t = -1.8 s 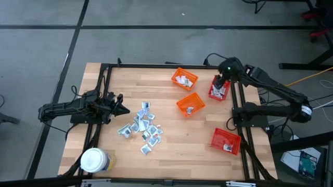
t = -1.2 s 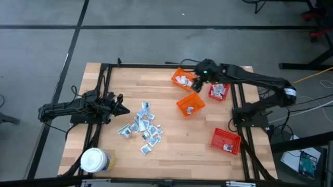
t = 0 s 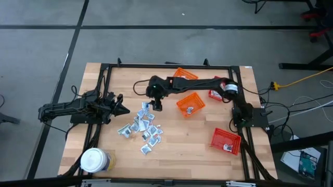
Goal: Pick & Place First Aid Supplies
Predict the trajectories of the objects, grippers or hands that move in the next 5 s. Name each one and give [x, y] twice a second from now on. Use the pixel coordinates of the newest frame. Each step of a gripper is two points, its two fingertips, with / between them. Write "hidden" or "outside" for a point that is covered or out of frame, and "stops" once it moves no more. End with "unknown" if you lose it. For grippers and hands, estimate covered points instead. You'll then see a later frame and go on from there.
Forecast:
white and blue sachet: [146, 105] [146, 105] [146, 105] [145, 104] [146, 101] [147, 95] [154, 93] [162, 95] [175, 95] [185, 101] [188, 103]
robot's right gripper: [149, 102]/[149, 95] [147, 105]/[146, 99] [147, 107]/[146, 101] [148, 106]/[148, 104] [147, 104]/[147, 104] [149, 96]/[149, 96] [157, 93]/[157, 93] [164, 95]/[164, 95] [178, 93]/[178, 93] [189, 104]/[189, 104] [190, 105]/[190, 104]

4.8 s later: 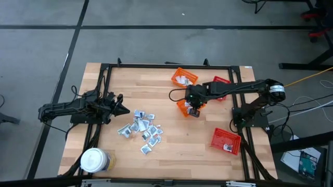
small white packet: [150, 116] [150, 116] [150, 116] [150, 116] [150, 116] [150, 116] [150, 116] hidden hidden hidden [166, 108]
robot's right gripper: [190, 104]/[190, 104] [190, 109]/[191, 104] [180, 109]/[182, 101] [169, 111]/[168, 102] [159, 116]/[155, 107] [155, 121]/[151, 113] [152, 118]/[149, 111] [151, 116]/[151, 113] [154, 113]/[154, 113] [160, 115]/[160, 115] [169, 108]/[169, 108]

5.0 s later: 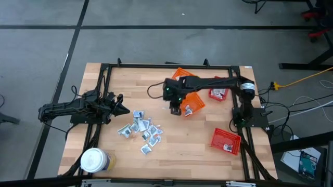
small white packet: [166, 108] hidden hidden hidden hidden hidden hidden hidden hidden hidden [217, 86]
robot's right gripper: [169, 108]/[169, 108] [180, 96]/[180, 96] [194, 81]/[194, 81] [214, 80]/[214, 80] [222, 88]/[222, 88] [221, 88]/[224, 87] [210, 87]/[216, 85] [197, 86]/[202, 84] [178, 93]/[181, 91] [160, 106]/[161, 101] [151, 117]/[151, 111]

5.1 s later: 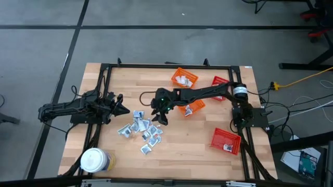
robot's right gripper: [152, 119]/[151, 113] [151, 124]/[150, 118] [149, 124]/[149, 118] [148, 125]/[147, 119] [147, 123]/[148, 120] [147, 122]/[147, 121] [147, 120]/[147, 120] [147, 121]/[148, 118] [146, 124]/[147, 121] [145, 125]/[146, 123] [145, 124]/[145, 124]

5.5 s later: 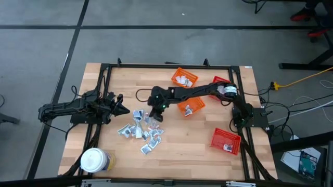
white and blue sachet: [147, 120] [159, 115] [178, 116] [192, 112] [194, 111] [194, 111] [194, 110] [194, 105] [194, 102] [194, 104] [194, 107]
robot's right gripper: [149, 117]/[149, 117] [160, 111]/[160, 111] [180, 111]/[180, 111] [195, 105]/[195, 105] [198, 99]/[198, 99] [199, 98]/[199, 98] [198, 108]/[198, 108] [197, 101]/[197, 101] [196, 98]/[196, 98] [194, 99]/[197, 97] [190, 97]/[191, 93]

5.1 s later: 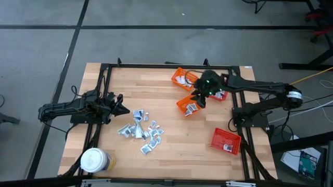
white and blue sachet: [189, 108] [189, 108] [189, 108] [189, 108] [189, 108] [175, 109] [158, 110] [147, 110] stops
white and blue sachet: [194, 107] [194, 107] [194, 107] [194, 107] [193, 107] [180, 106] [163, 105] [153, 105] stops
orange plastic basket: [190, 104] [190, 104] [190, 104] [190, 104] [190, 104] [176, 105] [159, 106] [148, 106] stops
robot's right gripper: [190, 98]/[191, 94] [197, 110]/[196, 105] [202, 116]/[201, 111] [208, 111]/[209, 106] [205, 110]/[207, 106] [193, 105]/[194, 101] [168, 102]/[169, 98] [174, 91]/[175, 86] [195, 86]/[196, 82] [198, 83]/[200, 79] [186, 82]/[188, 78]

